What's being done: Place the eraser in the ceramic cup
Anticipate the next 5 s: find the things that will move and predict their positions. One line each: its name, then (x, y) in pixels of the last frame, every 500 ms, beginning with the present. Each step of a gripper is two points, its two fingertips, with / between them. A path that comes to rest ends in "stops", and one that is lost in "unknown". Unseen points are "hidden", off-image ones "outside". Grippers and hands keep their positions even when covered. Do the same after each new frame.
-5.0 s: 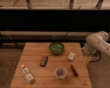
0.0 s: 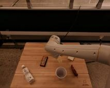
robot's right gripper: (59, 63)/(51, 54) (57, 63)/(49, 54) (55, 63)/(48, 55) (54, 63)/(46, 55) (53, 63)/(46, 55) (52, 63)/(45, 56) (52, 63)/(45, 56) (52, 63)/(45, 57) (51, 63)/(44, 56) (49, 63)/(42, 57) (49, 63)/(41, 58)

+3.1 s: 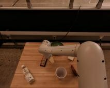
black and orange eraser: (44, 61) (44, 61) (44, 61) (44, 61) (44, 61) (46, 62) (48, 62) (50, 62) (52, 63) (54, 63) (55, 63)
robot's right gripper: (52, 63)/(45, 56) (52, 63)/(45, 57) (51, 63)/(43, 57) (49, 63)/(42, 57) (48, 63)/(40, 58) (46, 63)/(42, 60) (46, 61)/(45, 61) (49, 62)/(49, 62) (52, 62)/(51, 62) (55, 62)/(54, 62) (55, 62)/(55, 62)

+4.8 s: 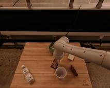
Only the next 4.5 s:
black and orange eraser: (55, 63) (54, 62) (53, 61) (55, 64) (57, 66) (58, 67) (59, 68) (60, 69) (61, 70) (61, 70)
robot's right gripper: (56, 62)/(55, 62) (55, 61)/(54, 61) (54, 60)/(53, 59) (57, 62)/(56, 62) (58, 64)/(57, 63) (59, 65)/(59, 65) (60, 66)/(60, 66) (62, 67)/(60, 66) (65, 70)/(58, 65) (67, 72)/(57, 64)

